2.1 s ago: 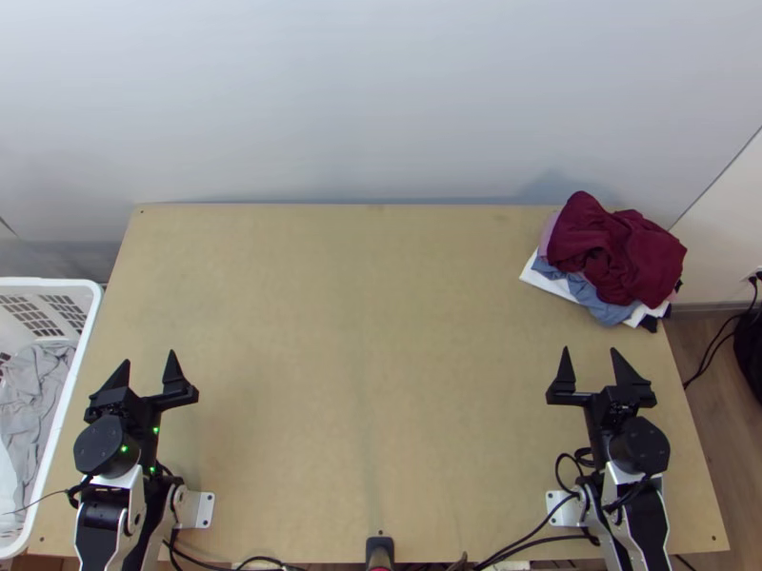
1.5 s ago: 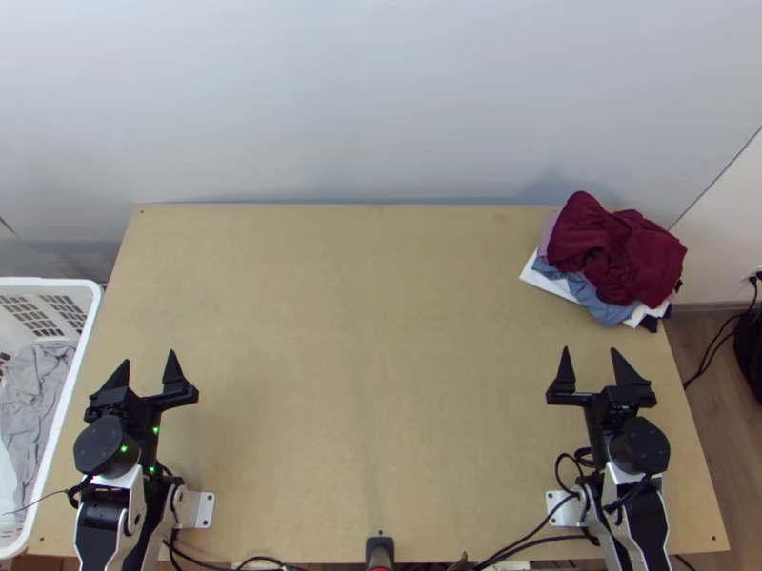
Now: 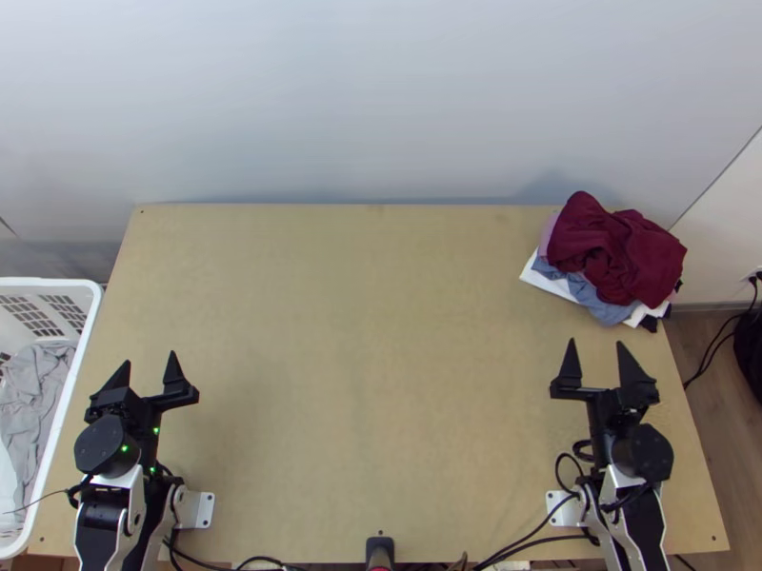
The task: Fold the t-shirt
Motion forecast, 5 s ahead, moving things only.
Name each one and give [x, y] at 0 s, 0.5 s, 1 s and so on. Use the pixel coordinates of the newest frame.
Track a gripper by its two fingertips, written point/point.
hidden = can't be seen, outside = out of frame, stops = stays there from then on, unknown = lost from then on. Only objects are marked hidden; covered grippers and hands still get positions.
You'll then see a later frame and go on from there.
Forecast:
light grey t-shirt: [26, 426] [26, 426] [26, 426] [26, 426] [26, 426] [26, 426] [26, 426] [26, 426] [25, 426] [23, 418] [20, 399]
robot's left gripper: [130, 360]/[177, 351] [112, 351]/[162, 341] [44, 327]/[95, 304] outside/[0, 316] outside outside/[15, 375] [14, 410]/[28, 381] [29, 397]/[29, 396] [14, 393]/[14, 393] outside outside
robot's right gripper: [570, 337]/[620, 340] [599, 323]/[664, 328] [610, 279]/[671, 291] [612, 275]/[671, 291] [610, 247]/[672, 263] [579, 250]/[640, 260] [568, 260]/[627, 266] [561, 262]/[620, 266] [563, 264]/[621, 269] [562, 253]/[621, 258] [567, 245]/[629, 250]

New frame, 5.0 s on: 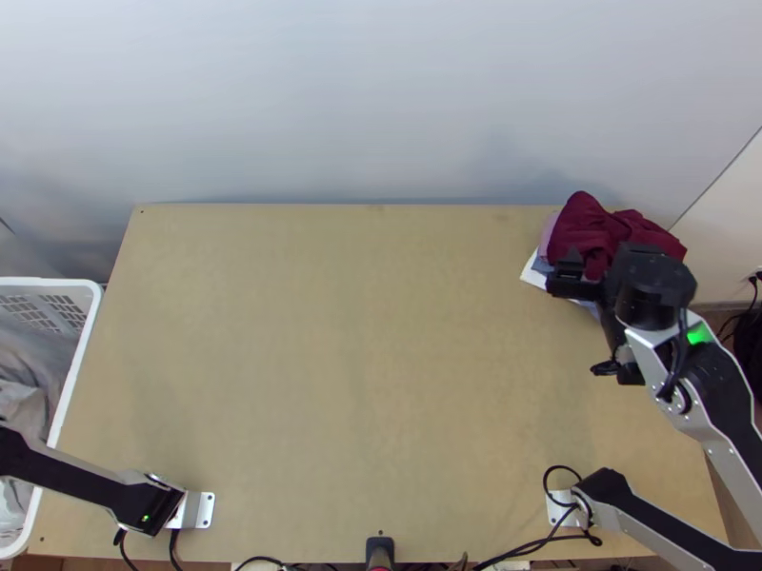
light grey t-shirt: [20, 399] [33, 269] [161, 300] [272, 339] [297, 350] [322, 360] [348, 371] stops
robot's left gripper: outside outside [288, 171]/[288, 171] [471, 289]/[471, 289] [551, 346]/[560, 354] [444, 268]/[482, 287] [271, 259]/[307, 261] [202, 317]/[234, 310] [206, 321]/[235, 313] [225, 307]/[226, 307] [220, 300]/[220, 300]
robot's right gripper: [567, 245]/[629, 250] [591, 256]/[655, 265] [629, 257]/[694, 273] [661, 266]/[727, 288] [673, 269]/[737, 296] [654, 271]/[718, 293] [564, 275]/[624, 279] [494, 286]/[545, 285] [482, 299]/[531, 297] [468, 306]/[517, 299] [443, 319]/[491, 308]

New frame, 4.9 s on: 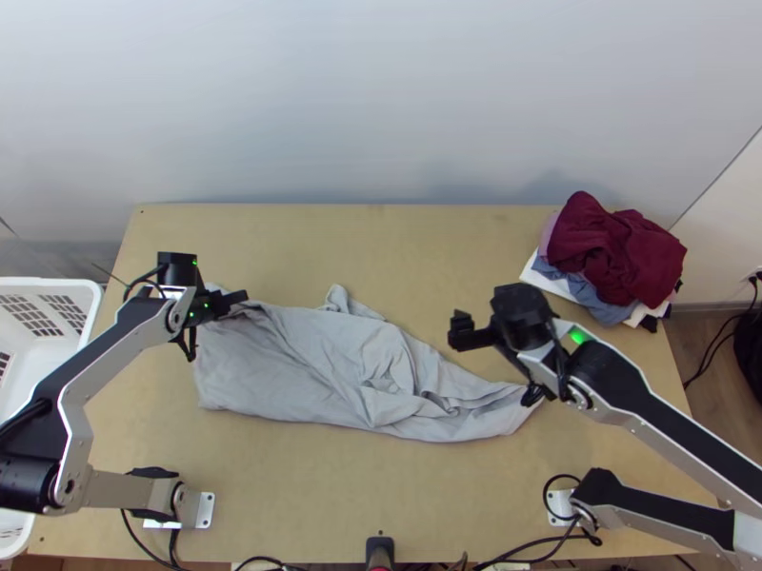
light grey t-shirt: [348, 371] [347, 370] [346, 369] [346, 369] [346, 360] [345, 316] [343, 271] [508, 275] [586, 272] [589, 274] [569, 285]
robot's left gripper: [222, 304]/[222, 304] [210, 282]/[210, 282] [202, 276]/[202, 276] [201, 278]/[201, 278] [199, 280]/[199, 280] [169, 240]/[169, 240] [74, 163]/[74, 163] outside outside [191, 168]/[204, 165] [363, 219]/[375, 221]
robot's right gripper: [449, 312]/[498, 302] [412, 366]/[452, 348] [370, 388]/[407, 368] [348, 408]/[382, 388] [366, 391]/[369, 389] [404, 290]/[404, 290] [503, 179]/[503, 179] [651, 109]/[651, 109] [727, 72]/[727, 72] [731, 92]/[731, 92] [693, 113]/[693, 113]

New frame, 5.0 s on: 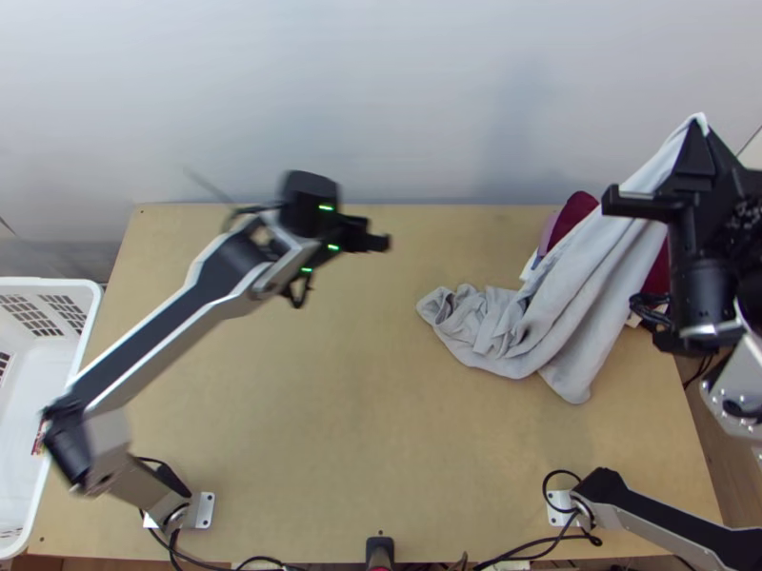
light grey t-shirt: [569, 285] [555, 293] [552, 293] [549, 293] [547, 293] [493, 240] [358, 206] [264, 211] [303, 229] [339, 256] [368, 285]
robot's left gripper: [363, 219]/[375, 221] [422, 274]/[438, 278] [431, 294]/[450, 301] [438, 306]/[451, 311] [431, 284]/[431, 284] [367, 172]/[367, 172] [209, 48]/[209, 48] outside [222, 30]/[222, 30] [309, 106]/[342, 97] [305, 178]/[344, 167]
robot's right gripper: [693, 113]/[693, 113] [659, 123]/[660, 123] [647, 134]/[648, 134] [651, 139]/[652, 139] [650, 135]/[651, 135] [671, 110]/[671, 110] [584, 189]/[584, 189] [480, 248]/[480, 248] [405, 302]/[405, 302] [392, 313]/[392, 313] [409, 289]/[409, 289]

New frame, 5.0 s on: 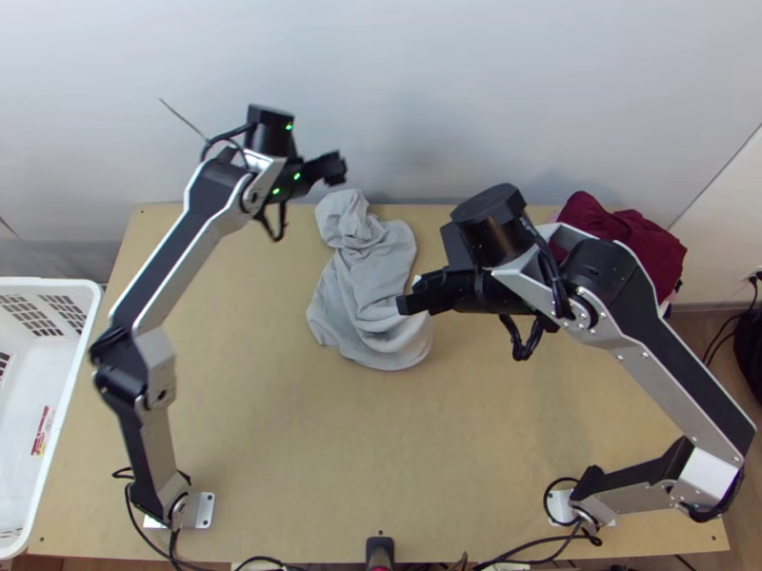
light grey t-shirt: [368, 285] [369, 284] [371, 284] [372, 284] [387, 257] [410, 212] [435, 180] [464, 202] [528, 194] [547, 207] [520, 201]
robot's left gripper: [305, 178]/[344, 167] [285, 275]/[324, 274] [288, 314]/[324, 318] [303, 320]/[325, 323] [298, 262]/[298, 262] [259, 110]/[259, 110] [272, 13]/[272, 13] outside outside [371, 32]/[371, 32] [345, 19]/[345, 19]
robot's right gripper: [409, 289]/[409, 289] [423, 274]/[423, 274] [433, 271]/[433, 271] [436, 274]/[436, 274] [441, 271]/[441, 271] [505, 196]/[505, 196] [674, 104]/[674, 104] [751, 116]/[752, 116] outside outside outside

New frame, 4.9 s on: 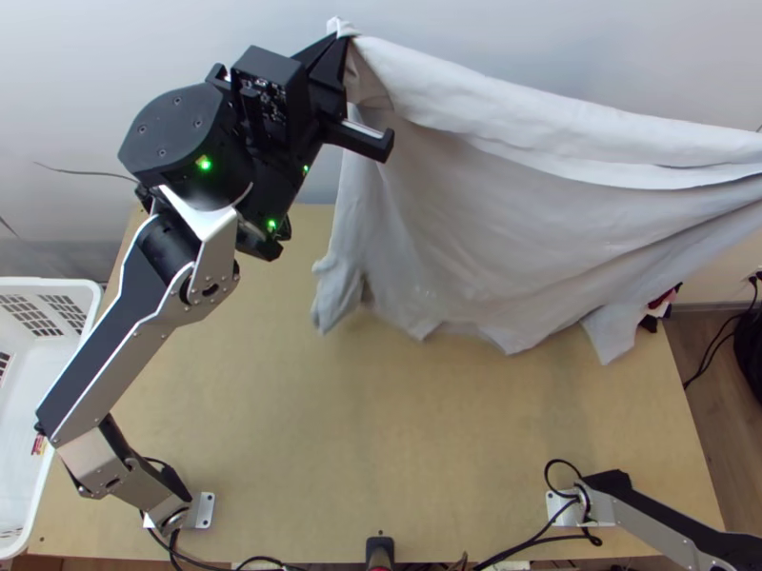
light grey t-shirt: [513, 199] [549, 209] [561, 198] [569, 232] [581, 281] [551, 304] [471, 323] [430, 332] [403, 346] [383, 351] [379, 354]
robot's left gripper: [349, 23]/[349, 23] [356, 5]/[356, 5] [366, 21]/[366, 21] [414, 96]/[414, 96] [458, 180]/[458, 180] [483, 287]/[483, 287] [348, 265]/[348, 265] [258, 279]/[258, 279] [197, 327]/[197, 327] [174, 346]/[174, 346] [147, 349]/[189, 339]
robot's right gripper: outside outside outside outside outside outside [519, 80]/[519, 80] [395, 139]/[395, 139] [318, 203]/[318, 203] [291, 214]/[312, 211] [316, 176]/[363, 177]

